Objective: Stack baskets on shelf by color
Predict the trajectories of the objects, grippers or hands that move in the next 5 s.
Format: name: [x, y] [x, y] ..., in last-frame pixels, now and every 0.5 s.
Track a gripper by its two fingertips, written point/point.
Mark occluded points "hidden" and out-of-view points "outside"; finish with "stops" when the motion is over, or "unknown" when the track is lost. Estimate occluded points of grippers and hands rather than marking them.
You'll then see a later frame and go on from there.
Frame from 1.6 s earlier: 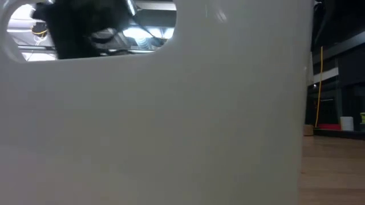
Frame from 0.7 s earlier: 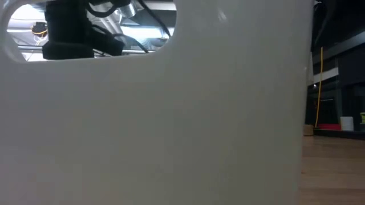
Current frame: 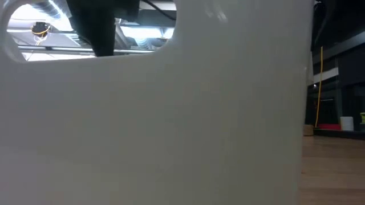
black slotted basket: hidden hidden hidden hidden hidden hidden [156, 8] [149, 34] [147, 52] [148, 58] [147, 62]
robot's left gripper: [111, 70]/[111, 70] [118, 71]/[119, 70] [121, 91]/[121, 91] [120, 102]/[121, 104] [113, 124]/[115, 127] [116, 107]/[116, 107] [157, 3]/[157, 3] [146, 39]/[146, 39] [144, 49]/[144, 49] [145, 61]/[145, 60] [146, 59]/[146, 58]

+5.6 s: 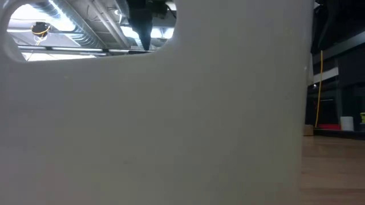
robot's left gripper: [147, 50]/[147, 50] [149, 54]/[149, 54] [150, 53]/[150, 54] [124, 36]/[123, 35] [135, 43]/[133, 42] [139, 64]/[138, 64] [140, 65]/[139, 65] [120, 60]/[118, 60] [118, 26]/[117, 25] [114, 47]/[113, 46] [122, 57]/[122, 56]
robot's right gripper: [313, 52]/[307, 55] [313, 52]/[307, 55] [313, 52]/[307, 55] [289, 31]/[283, 36] [271, 32]/[265, 36] [273, 31]/[267, 36] [275, 34]/[269, 38] [263, 40]/[258, 43] [237, 60]/[232, 62] [242, 97]/[236, 97] [237, 98]/[231, 97]

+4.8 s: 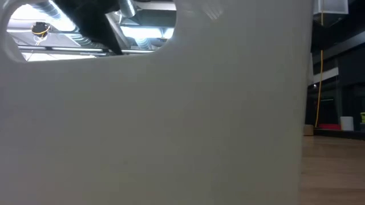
robot's left gripper: [123, 54]/[122, 53] [119, 55]/[118, 53] [116, 52]/[115, 50] [116, 52]/[115, 50] [99, 86]/[97, 85] [96, 80]/[94, 79] [91, 72]/[88, 70] [93, 67]/[90, 66] [96, 65]/[94, 63] stops
robot's right gripper: [240, 102]/[235, 101] [235, 98]/[230, 97] [230, 96]/[225, 94] [235, 110]/[230, 108] [233, 115]/[228, 113] [231, 122]/[231, 122] [230, 88]/[230, 88] outside outside [236, 33]/[236, 33] [252, 35]/[252, 35]

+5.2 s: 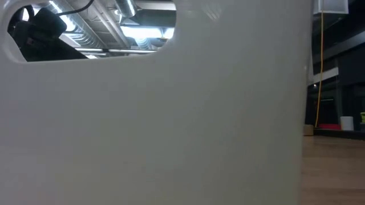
robot's right gripper: [248, 40]/[248, 40] [243, 45]/[243, 45] [243, 44]/[243, 44] [243, 46]/[243, 46] [244, 46]/[244, 47] [246, 45]/[244, 48] [234, 21]/[233, 25] [242, 63]/[240, 64] [239, 65]/[237, 65] [229, 63]/[228, 63] [225, 59]/[224, 60]

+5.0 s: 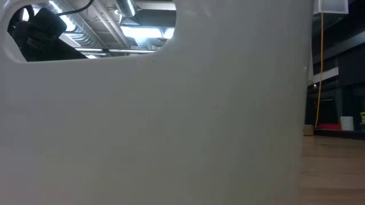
white plastic basket: [151, 105] [151, 105] [151, 105] [226, 108] [261, 114] [269, 114] [275, 113] [298, 117] [298, 117] [300, 117] [289, 60]
robot's right gripper: [225, 59]/[224, 60] [222, 23]/[219, 33] [193, 53]/[190, 61] [238, 104]/[232, 103] [263, 94]/[256, 91] [270, 36]/[261, 40] [289, 94]/[278, 92] [303, 78]/[292, 78] outside/[340, 64] outside/[356, 116] [363, 82]/[362, 82]

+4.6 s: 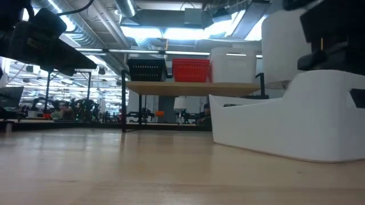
white plastic basket: [302, 117] [286, 46] [258, 25] [229, 5] [237, 21] [241, 32] [236, 35] [233, 40] [234, 45] [233, 52] [232, 57]
robot's right gripper: outside/[357, 125] [349, 37]/[349, 37] outside [235, 9]/[235, 9] [243, 25]/[243, 25] [252, 37]/[252, 37] [246, 39]/[246, 39] [243, 40]/[243, 40] [246, 45]/[246, 45] [246, 44]/[245, 45] [238, 19]/[237, 21]

